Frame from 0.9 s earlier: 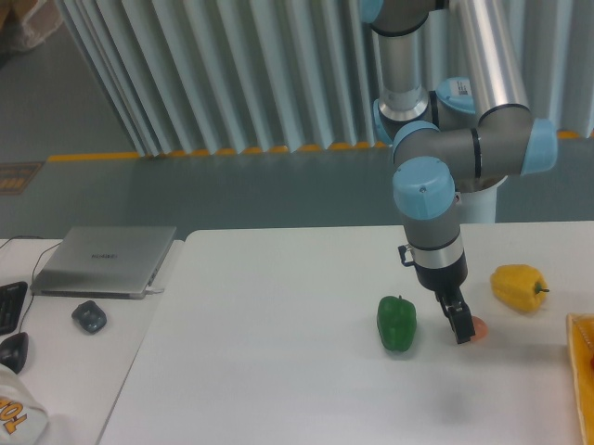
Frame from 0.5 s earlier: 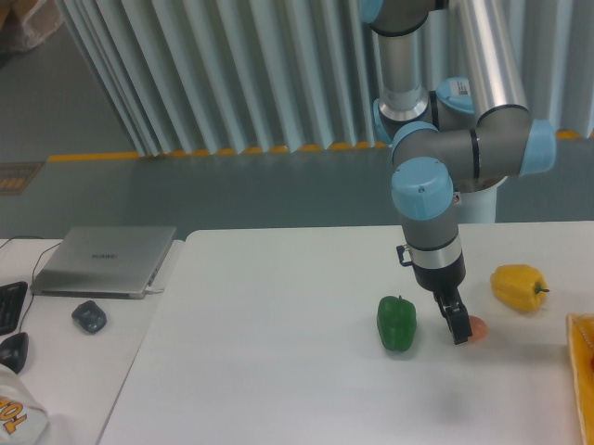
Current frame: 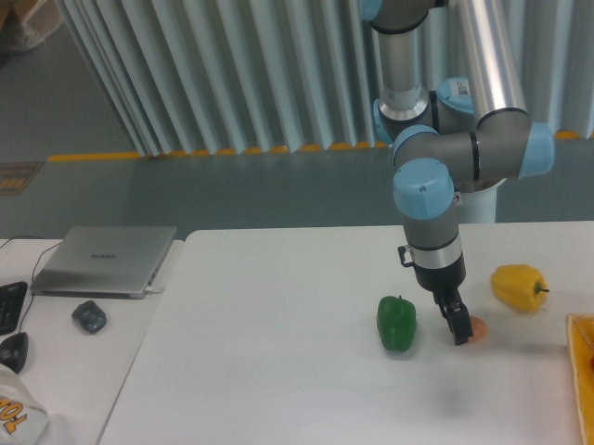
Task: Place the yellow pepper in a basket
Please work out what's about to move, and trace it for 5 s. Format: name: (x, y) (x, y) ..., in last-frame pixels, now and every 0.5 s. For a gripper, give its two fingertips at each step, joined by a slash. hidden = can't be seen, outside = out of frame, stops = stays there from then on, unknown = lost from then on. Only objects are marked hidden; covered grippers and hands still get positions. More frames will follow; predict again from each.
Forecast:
gripper: (462, 343)/(444, 305) (464, 345)/(446, 310) (478, 339)/(468, 301) (489, 313)/(495, 273) (503, 303)/(521, 262) (505, 300)/(524, 260) (515, 295)/(532, 254) (524, 303)/(541, 262) (522, 305)/(539, 263) stops

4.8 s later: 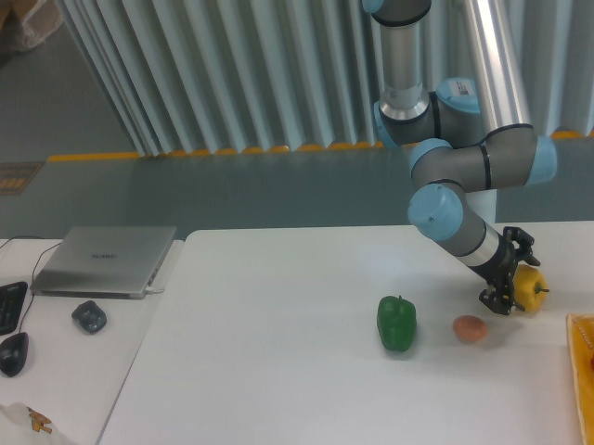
yellow bell pepper: (519, 287) (520, 287) (520, 287) (517, 288) (516, 291) (541, 297) (580, 313) hidden hidden hidden hidden
gripper: (523, 308)/(536, 267) (528, 303)/(537, 271) (529, 301)/(536, 276) (528, 298)/(535, 273) (524, 301)/(528, 279) (554, 307)/(556, 285) outside outside outside outside outside

